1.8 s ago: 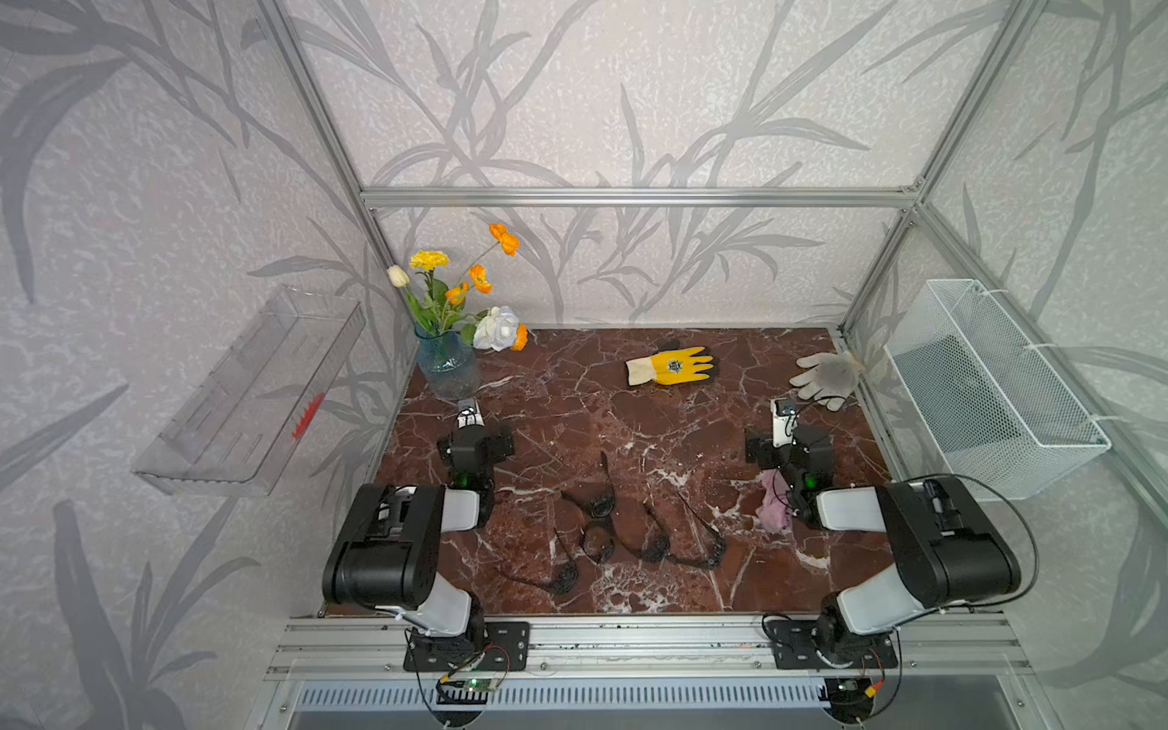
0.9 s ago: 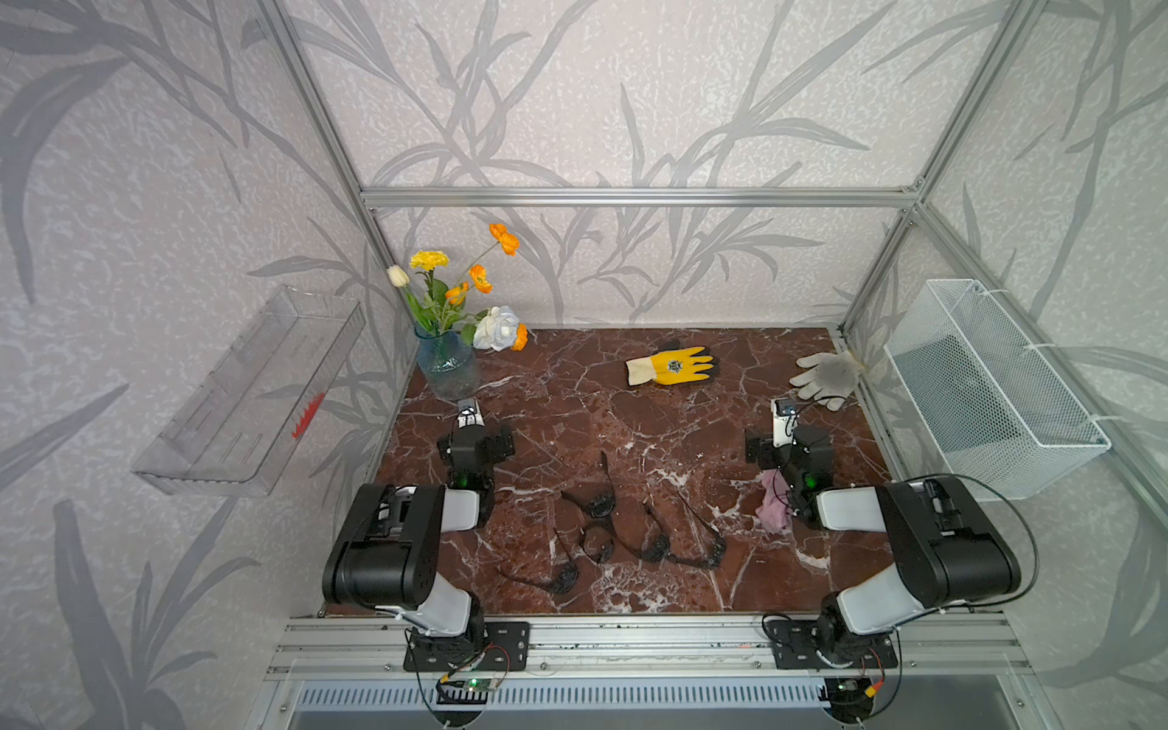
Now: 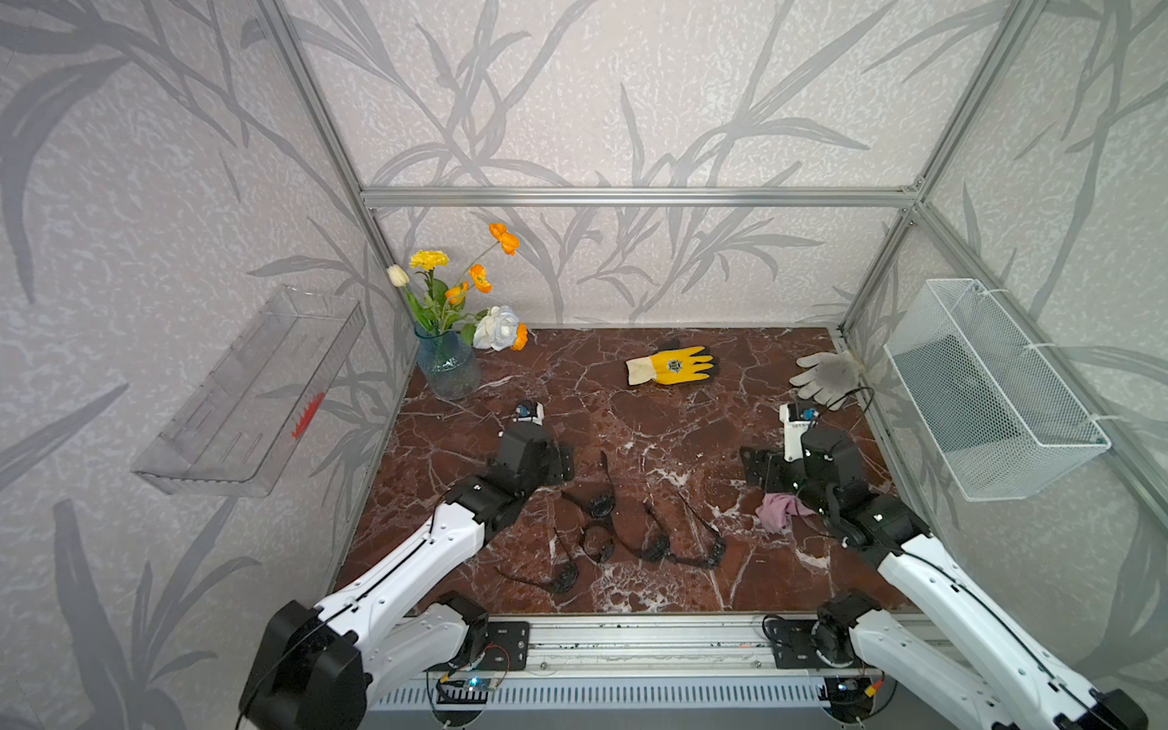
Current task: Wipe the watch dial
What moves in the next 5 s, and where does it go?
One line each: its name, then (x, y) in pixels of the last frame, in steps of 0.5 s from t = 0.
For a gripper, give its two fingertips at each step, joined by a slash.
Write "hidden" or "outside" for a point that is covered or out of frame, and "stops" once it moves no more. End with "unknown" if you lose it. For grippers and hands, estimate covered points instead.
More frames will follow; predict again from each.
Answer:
black watch: (597, 498) (597, 498) (597, 499) (596, 503) (589, 503) (576, 494) (571, 493) (575, 481) (580, 461) (585, 441) (600, 432)
robot's left gripper: (533, 452)/(571, 449) (594, 473)/(629, 477) (604, 485)/(626, 489) (607, 497)/(621, 500) (603, 496)/(609, 497) (589, 482)/(590, 482) (580, 483)/(594, 483) (584, 487)/(594, 489) (590, 488)/(591, 488) (594, 422)/(595, 422) (622, 421)/(623, 421)
robot's right gripper: (741, 450)/(782, 450) (737, 487)/(779, 488) (732, 489)/(772, 489) (732, 492)/(773, 491) (732, 493)/(772, 492) (735, 493)/(774, 495) (735, 493)/(774, 495) (735, 498)/(774, 500) (732, 499)/(771, 501) (759, 505)/(796, 518) (761, 516)/(774, 521)

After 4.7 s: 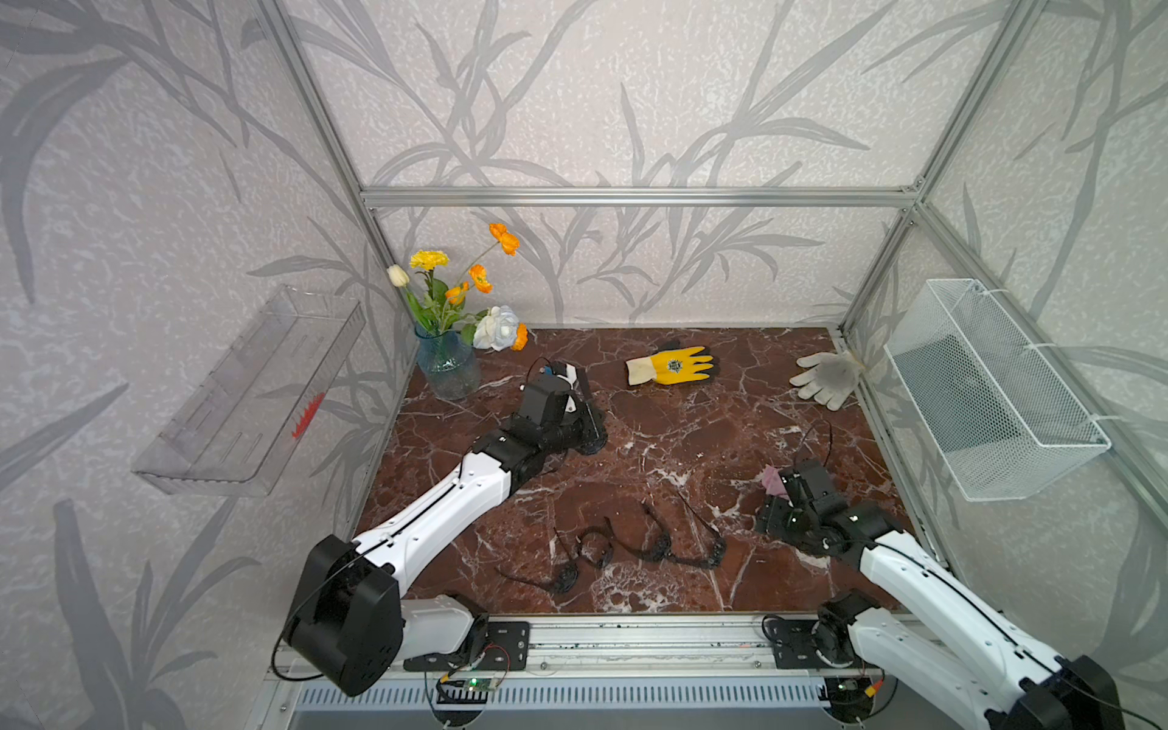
black watch: (588, 433) (608, 432) (629, 431) (652, 415) (677, 407) (681, 403) (684, 407) stops
pink cloth: (781, 495) (765, 492) (750, 490) (724, 474) (699, 467) (694, 464) (697, 469) (717, 466) (716, 474) (708, 476) (703, 474)
robot's left gripper: (603, 417)/(604, 416) (626, 421)/(627, 420) (638, 414)/(639, 413) (658, 389)/(658, 388) (691, 395)/(691, 394) stops
robot's right gripper: (758, 516)/(793, 530) (763, 512)/(765, 513) (750, 476)/(752, 477) (732, 453)/(733, 453) (696, 439)/(697, 439) (699, 431)/(700, 431) (689, 435)/(691, 434) (723, 434)/(724, 434) (708, 442)/(710, 441) (686, 440)/(687, 439) (696, 432)/(697, 432)

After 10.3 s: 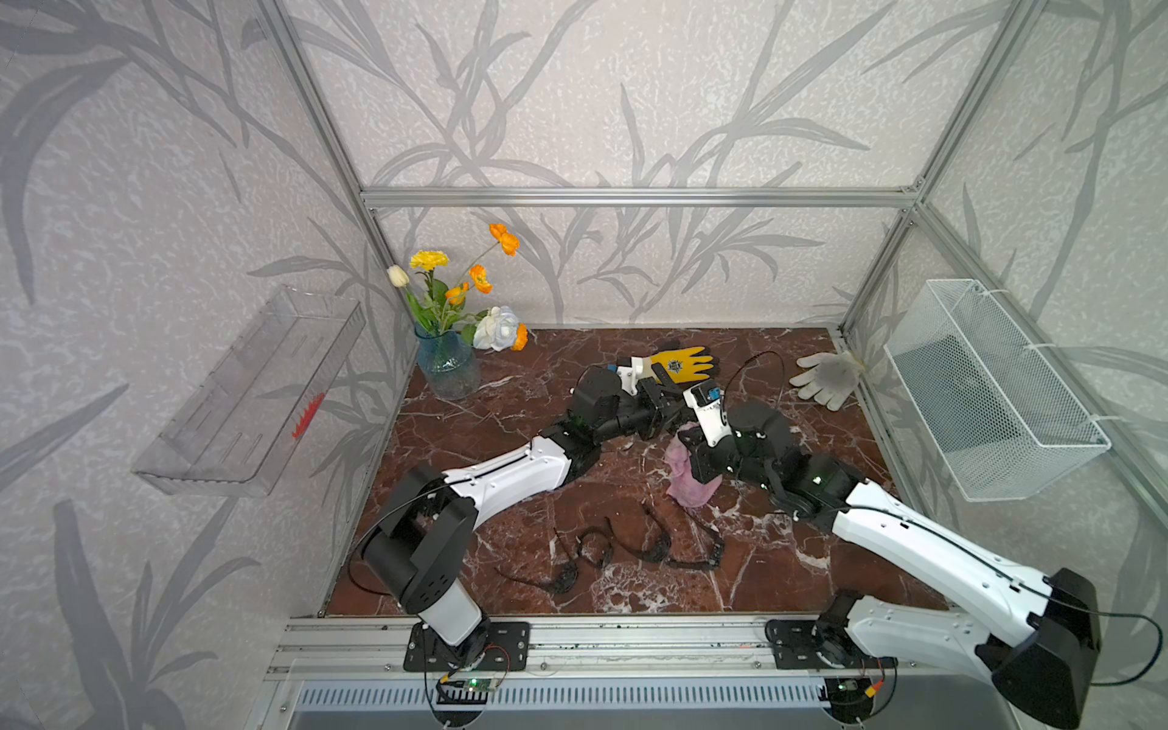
black watch: (673, 407) (673, 407) (673, 407) (675, 407) (672, 407) (676, 417) (673, 423) (659, 431) (648, 442) (612, 445) (577, 449)
pink cloth: (692, 469) (693, 467) (692, 466) (698, 464) (689, 469) (742, 453) (807, 449) (787, 498) stops
robot's left gripper: (692, 399)/(692, 398) (693, 397)/(693, 396) (692, 397)/(693, 396) (693, 396)/(693, 395) (692, 396)/(692, 395) (691, 394)/(691, 393) (682, 404)/(682, 403) (668, 409)/(669, 408) (656, 425)/(656, 424) (612, 420)/(613, 419) (592, 442)/(593, 442)
robot's right gripper: (677, 436)/(679, 435) (698, 427)/(700, 427) (683, 433)/(684, 432) (695, 428)/(697, 428) (676, 436)/(678, 435) (696, 426)/(698, 426) (800, 425)/(802, 426) (785, 477)/(787, 478) (781, 479)/(782, 480) (775, 482)/(777, 483) (772, 484)/(774, 485)

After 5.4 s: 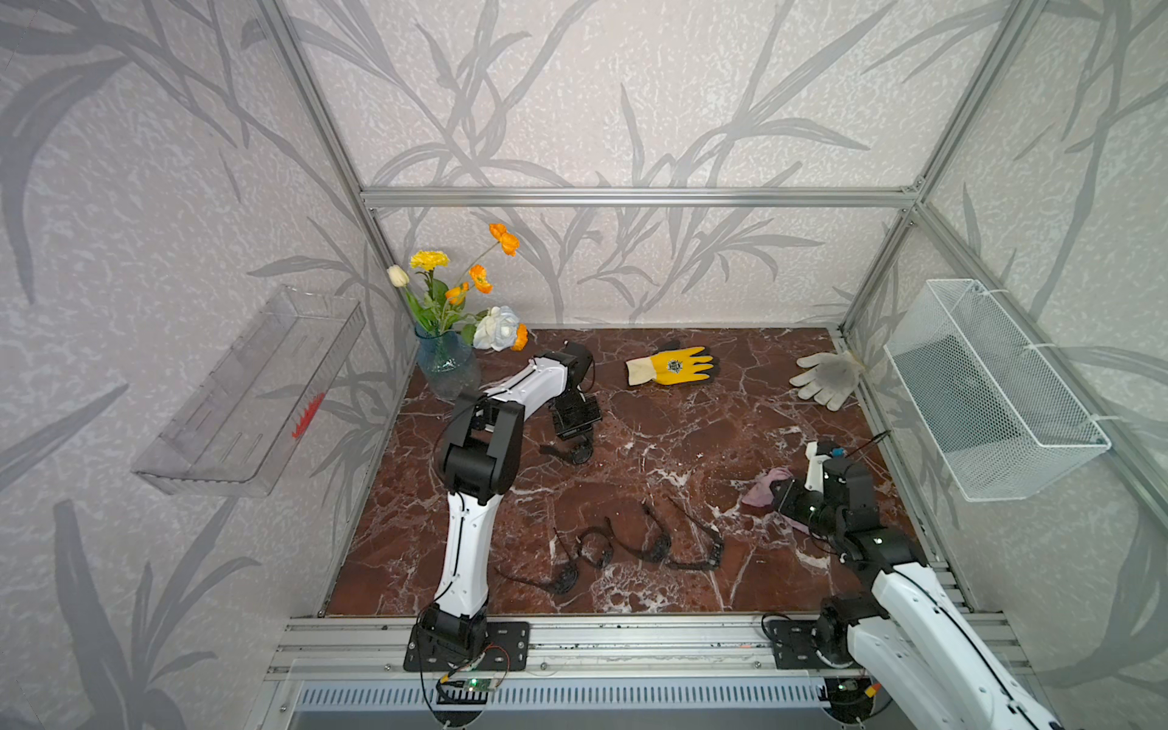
black watch: (555, 577) (555, 577) (555, 577) (555, 577) (555, 577) (555, 577) (554, 581) (553, 584) (553, 590) (588, 540) (647, 461)
robot's left gripper: (591, 441)/(592, 440) (585, 433)/(599, 426) (562, 460)/(578, 452) (550, 545)/(568, 534) (567, 566)/(585, 555) (563, 570)/(579, 562) (561, 567)/(575, 559) (562, 571)/(572, 565) (568, 576)/(570, 575) (594, 548)/(596, 546) (677, 430)/(678, 429)
robot's right gripper: (772, 485)/(774, 486) (773, 488)/(774, 489) (774, 495)/(775, 496) (769, 503)/(771, 504) (768, 503)/(770, 504) (769, 504)/(770, 505) (769, 505)/(770, 506) (769, 508)/(770, 508) (769, 510)/(771, 510) (770, 510)/(772, 511) (772, 465)/(774, 465)

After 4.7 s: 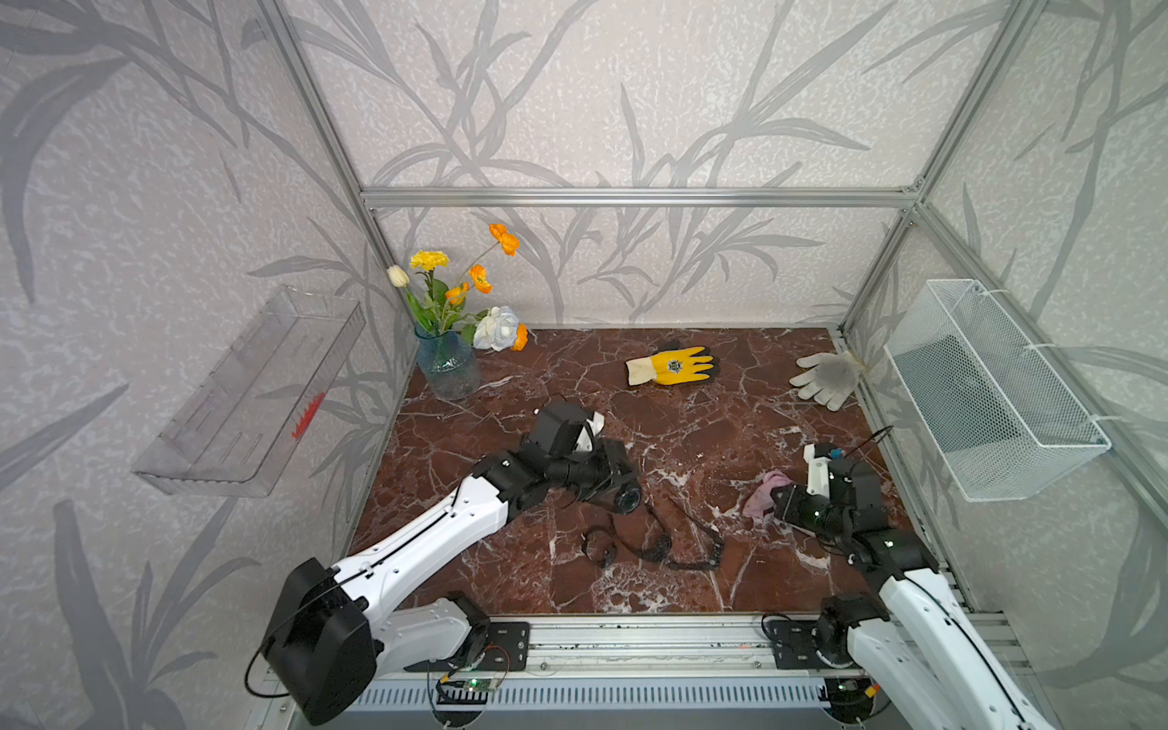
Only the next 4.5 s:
black watch: (617, 493) (673, 433) (715, 404) (728, 400) (730, 398) (727, 396) (723, 395) (724, 399) stops
pink cloth: (770, 498) (762, 479) (743, 469) (729, 467) (744, 452) (736, 456) (741, 449) (740, 453) (723, 462) (742, 445)
robot's left gripper: (637, 475)/(639, 473) (696, 407)/(697, 406) (728, 385)/(729, 384) (745, 384)/(745, 383) stops
robot's right gripper: (772, 492)/(774, 493) (769, 453)/(771, 453) (748, 445)/(749, 444) (729, 429)/(730, 428) (757, 415)/(759, 415) (728, 419)/(730, 418) (739, 416)/(741, 415) (743, 418)/(745, 418) (725, 425)/(727, 425) (750, 416)/(752, 415)

